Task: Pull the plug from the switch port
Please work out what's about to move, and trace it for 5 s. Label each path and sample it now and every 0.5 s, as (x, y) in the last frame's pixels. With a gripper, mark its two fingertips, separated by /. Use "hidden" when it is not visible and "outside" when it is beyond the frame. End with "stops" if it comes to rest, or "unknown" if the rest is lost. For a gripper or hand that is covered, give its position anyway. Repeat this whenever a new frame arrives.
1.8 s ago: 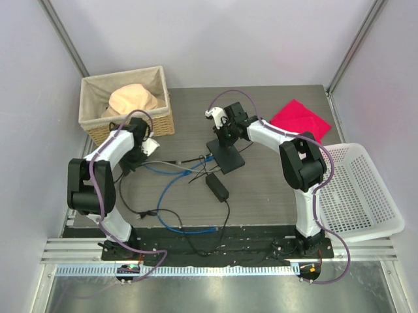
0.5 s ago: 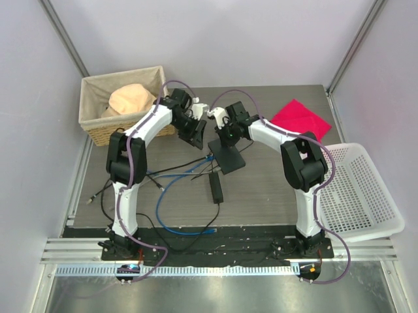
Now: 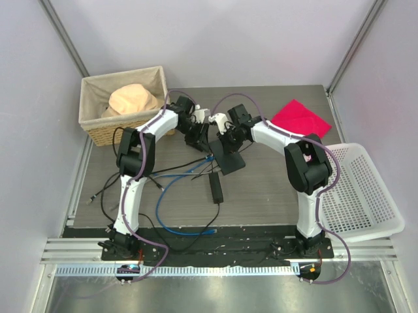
black ethernet cable: (149, 174) (149, 174) (149, 174) (149, 174) (149, 174) (147, 175) (145, 175) (138, 173) (113, 177) (98, 179) (98, 179)
robot's left gripper: (203, 150)/(209, 151) (208, 153)/(211, 153) (209, 156)/(213, 155) (210, 157)/(212, 156) (209, 157)/(211, 156) (209, 156)/(211, 156) (203, 159)/(205, 159) (190, 146)/(191, 147) (139, 164)/(140, 165) (165, 135)/(173, 136) (207, 153)/(213, 151)

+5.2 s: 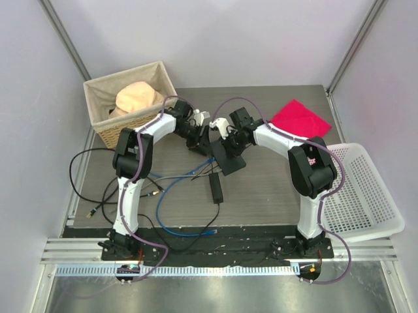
robot's left gripper: (207, 154)/(213, 154) (208, 159)/(214, 158) (211, 159)/(214, 159) (211, 159)/(213, 159) (209, 158)/(214, 158) (211, 158)/(215, 157) (213, 158)/(213, 158) (213, 158)/(213, 158) (208, 160)/(209, 160) (195, 167)/(200, 165) (206, 162)/(211, 161)

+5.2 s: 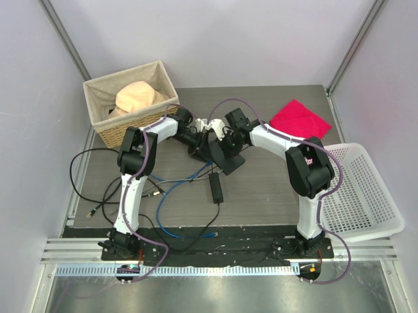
long blue ethernet cable: (165, 177) (165, 177) (165, 177) (161, 179) (147, 181) (111, 180) (99, 183) stops
robot's left gripper: (210, 162)/(213, 160) (211, 162)/(212, 161) (211, 162)/(212, 161) (208, 165)/(209, 165) (190, 158)/(191, 158) (145, 163)/(146, 164) (175, 135)/(179, 137) (208, 154)/(208, 154) (211, 140)/(215, 142) (210, 152)/(214, 153) (211, 167)/(214, 167)
robot's right gripper: (226, 157)/(226, 157) (226, 157)/(226, 157) (226, 157)/(226, 157) (226, 157)/(226, 157) (226, 157)/(226, 157) (226, 157)/(226, 157) (226, 154)/(226, 154) (247, 146)/(247, 146) (241, 152)/(241, 152) (230, 164)/(230, 164) (230, 164)/(230, 164)

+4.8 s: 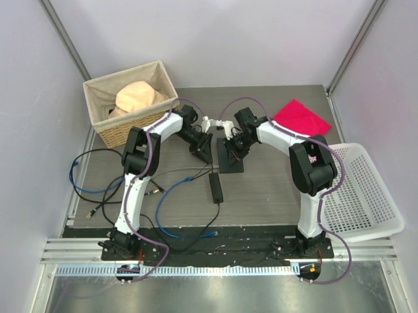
grey ethernet cable: (161, 175) (161, 175) (162, 175) (162, 175) (162, 176) (162, 179) (162, 180) (162, 179) (157, 176) (147, 167) (121, 162)
robot's left gripper: (210, 162)/(213, 162) (213, 167)/(216, 166) (215, 168)/(219, 167) (219, 167)/(222, 166) (220, 168)/(222, 168) (220, 170)/(221, 170) (219, 172)/(219, 172) (219, 170)/(219, 170) (213, 168)/(213, 167) (199, 147)/(199, 147) (157, 131)/(168, 139)
robot's right gripper: (230, 164)/(230, 164) (230, 164)/(230, 164) (230, 163)/(230, 163) (229, 164)/(229, 164) (229, 164)/(229, 164) (229, 164)/(229, 164) (227, 164)/(227, 164) (227, 163)/(227, 163) (227, 161)/(227, 161) (230, 153)/(230, 153) (246, 118)/(251, 116)

